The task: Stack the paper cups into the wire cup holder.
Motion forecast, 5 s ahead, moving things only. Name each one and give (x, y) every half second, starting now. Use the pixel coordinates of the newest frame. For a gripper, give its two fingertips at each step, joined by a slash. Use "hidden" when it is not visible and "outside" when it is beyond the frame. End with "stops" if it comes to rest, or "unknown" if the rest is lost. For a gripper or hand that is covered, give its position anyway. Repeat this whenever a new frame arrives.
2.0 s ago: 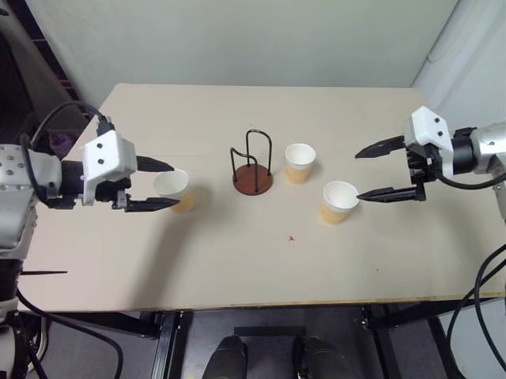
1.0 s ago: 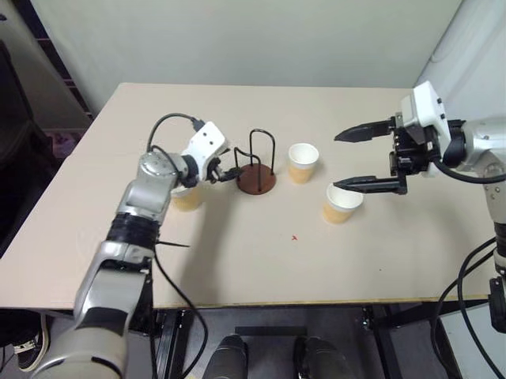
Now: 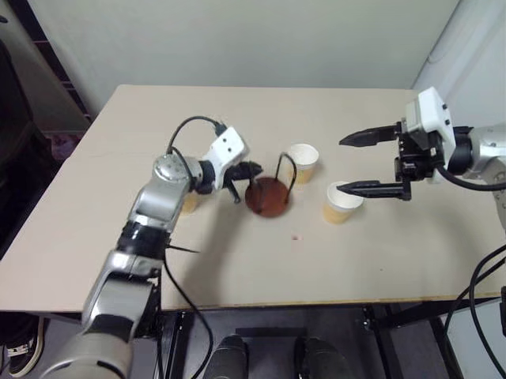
wire cup holder with wooden base: (269, 188) (294, 233) (298, 236) (297, 237) (295, 238) (294, 238) (292, 238) (291, 238) (290, 236) (292, 241) (294, 240)
orange and white paper cup: (342, 202) (345, 202) (340, 201) (339, 201) (340, 201) (348, 168) (326, 170) (304, 213) (293, 230) (296, 235) (298, 234)
orange and white paper cup: (302, 163) (305, 164) (300, 164) (298, 164) (296, 164) (294, 164) (291, 164) (291, 164) (289, 163) (290, 163) (292, 155)
orange and white paper cup: (179, 191) (182, 190) (177, 192) (175, 194) (173, 196) (170, 197) stops
left gripper: (262, 167)/(263, 170) (287, 208)/(288, 213) (284, 208)/(289, 220) (255, 200)/(265, 223) (233, 196)/(241, 229) (213, 189)/(220, 225) (212, 190)/(218, 225) (216, 193)/(223, 228) (220, 162)/(233, 191) (236, 161)/(255, 181) (236, 167)/(253, 189)
right gripper: (338, 143)/(335, 187) (338, 172)/(342, 217) (339, 190)/(345, 234) (338, 191)/(342, 229) (335, 201)/(333, 224) (357, 168)/(344, 185) (341, 160)/(329, 184) (307, 192)/(312, 220) (293, 130)/(293, 169) (288, 158)/(285, 185) (292, 157)/(283, 168)

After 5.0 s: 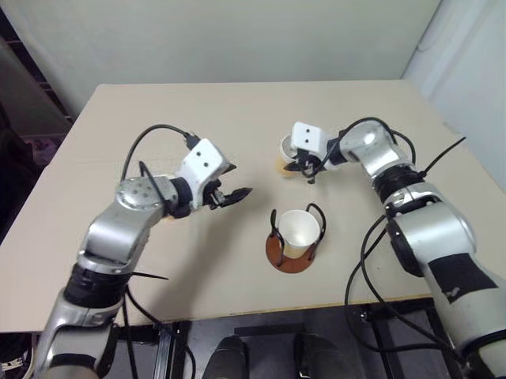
wire cup holder with wooden base: (294, 240) (293, 241) (281, 236) (279, 238) (277, 237) (274, 236) (281, 240) (281, 238) (281, 237) (284, 239) (286, 240)
orange and white paper cup: (298, 234) (296, 235) (284, 229) (282, 231) (280, 231) (275, 231) (281, 235) (282, 233) (282, 232) (287, 233) (287, 234)
orange and white paper cup: (292, 155) (314, 151) (303, 190) (292, 201) (282, 217) (275, 226) (282, 230) (283, 227) (283, 226) (287, 228) (288, 229)
orange and white paper cup: (167, 197) (165, 197) (157, 198) (153, 200) (152, 200) (147, 201) (151, 200) (160, 186) (246, 190) (282, 201) (286, 215)
left gripper: (236, 167)/(253, 189) (213, 209)/(214, 246) (210, 214)/(212, 250) (209, 215)/(211, 250) (189, 203)/(195, 236) (142, 175)/(157, 204) (149, 185)/(157, 209) (164, 196)/(170, 200) (240, 195)/(248, 208) (274, 199)/(274, 223) (281, 185)/(270, 218)
right gripper: (292, 157)/(283, 168) (342, 144)/(317, 171) (317, 189)/(304, 210) (300, 196)/(297, 218) (287, 177)/(295, 209) (284, 114)/(289, 163) (273, 110)/(266, 152) (284, 117)/(279, 159) (339, 153)/(345, 200) (364, 169)/(373, 218) (358, 167)/(367, 216)

